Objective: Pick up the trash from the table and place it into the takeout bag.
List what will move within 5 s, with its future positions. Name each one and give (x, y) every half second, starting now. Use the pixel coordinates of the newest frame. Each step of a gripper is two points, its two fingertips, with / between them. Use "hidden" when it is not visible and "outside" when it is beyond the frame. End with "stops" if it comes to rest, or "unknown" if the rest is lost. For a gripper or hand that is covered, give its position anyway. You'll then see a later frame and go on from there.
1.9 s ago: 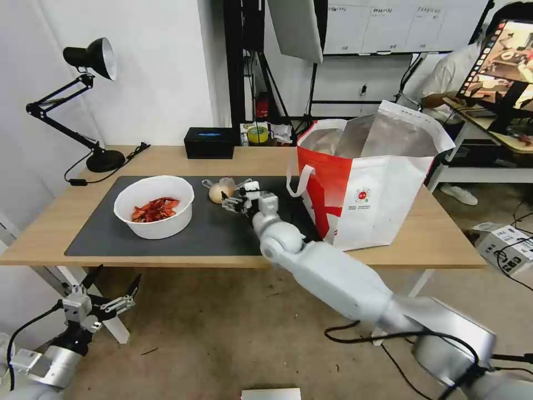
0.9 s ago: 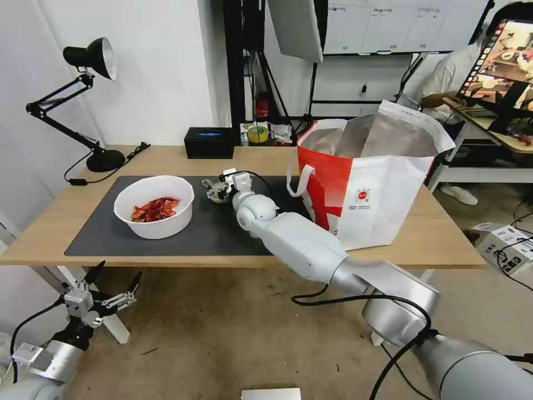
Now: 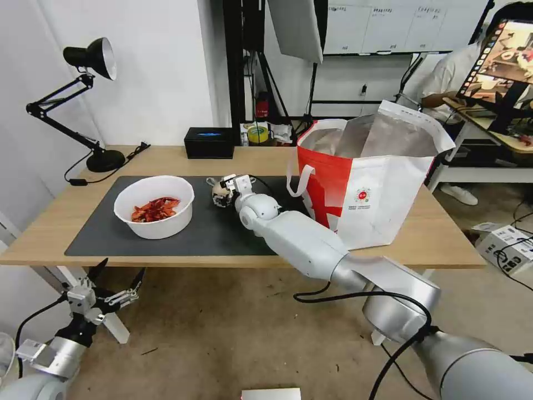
knotted plastic bag with beige food: (223, 190) (222, 189) (222, 175) (247, 151) (297, 117) (349, 107) (358, 117) hidden hidden hidden hidden
robot's left gripper: (107, 260)/(144, 269) (108, 260)/(144, 268) (105, 261)/(142, 270) (106, 263)/(143, 271) (106, 261)/(144, 270) (108, 262)/(146, 271) (116, 261)/(154, 270) (121, 261)/(158, 270) (119, 260)/(156, 269) (106, 264)/(146, 272) (107, 266)/(146, 273)
robot's right gripper: (234, 189)/(215, 196) (225, 195)/(220, 197) (222, 185)/(221, 185) (241, 166)/(240, 166) (294, 127)/(293, 127) (343, 119)/(342, 119) (361, 127)/(350, 127) (374, 128)/(341, 128) (363, 141)/(325, 143) (340, 166)/(301, 177) (343, 224)/(306, 235)

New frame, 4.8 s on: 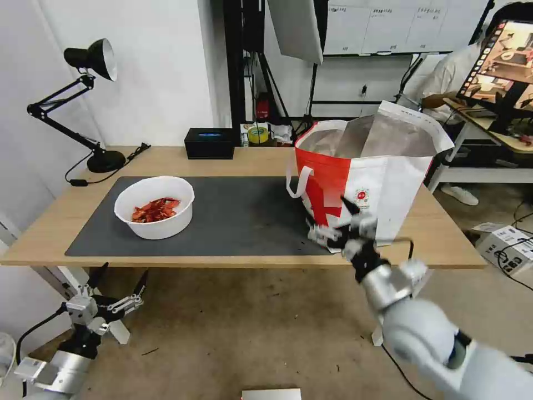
robot's left gripper: (107, 266)/(147, 273) (107, 266)/(147, 274) (107, 268)/(146, 275) (107, 271)/(146, 278) (90, 251)/(131, 255) (84, 212)/(124, 217) (90, 194)/(125, 194) (99, 191)/(131, 188) (103, 209)/(135, 201) (98, 213)/(131, 204) (101, 214)/(134, 205)
robot's right gripper: (342, 206)/(304, 216) (345, 244)/(309, 254) (353, 248)/(316, 256) (352, 256)/(315, 265) stops

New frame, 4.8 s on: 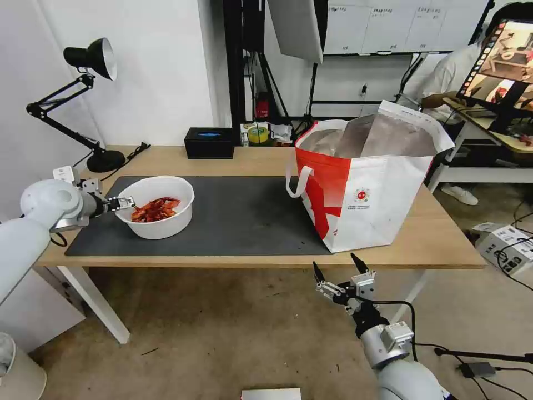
white bowl of crayfish shells: (155, 207) (155, 206) (156, 206) (152, 206) (157, 193) (180, 158) (253, 128) (326, 98) (349, 99) (357, 107) (364, 132)
robot's left gripper: (102, 213)/(134, 203) (105, 215)/(136, 205) (111, 210)/(130, 205) (125, 209)/(125, 209) (126, 189)/(127, 189) (155, 145)/(155, 145) (220, 81)/(220, 81) (279, 86)/(279, 86) (309, 88)/(309, 87) (316, 91)/(316, 91) (324, 114)/(324, 114)

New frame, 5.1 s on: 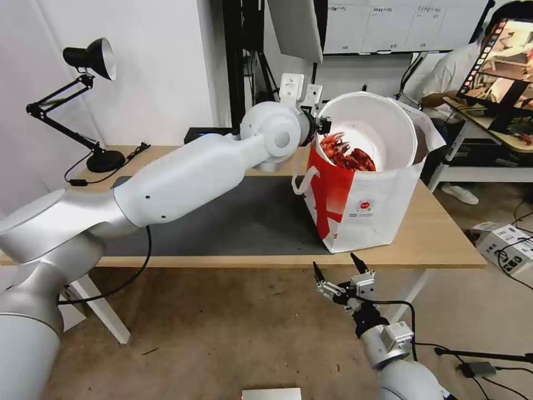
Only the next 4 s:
white bowl of crayfish shells: (366, 138) (355, 158) hidden hidden hidden hidden hidden hidden hidden
robot's left gripper: (325, 121)/(326, 121) (319, 143)/(329, 145) (304, 134)/(334, 137) (238, 122)/(273, 120) (177, 160)/(207, 161) (131, 185)/(160, 185) (114, 215)/(146, 217) (96, 252)/(131, 251) (96, 257)/(131, 256)

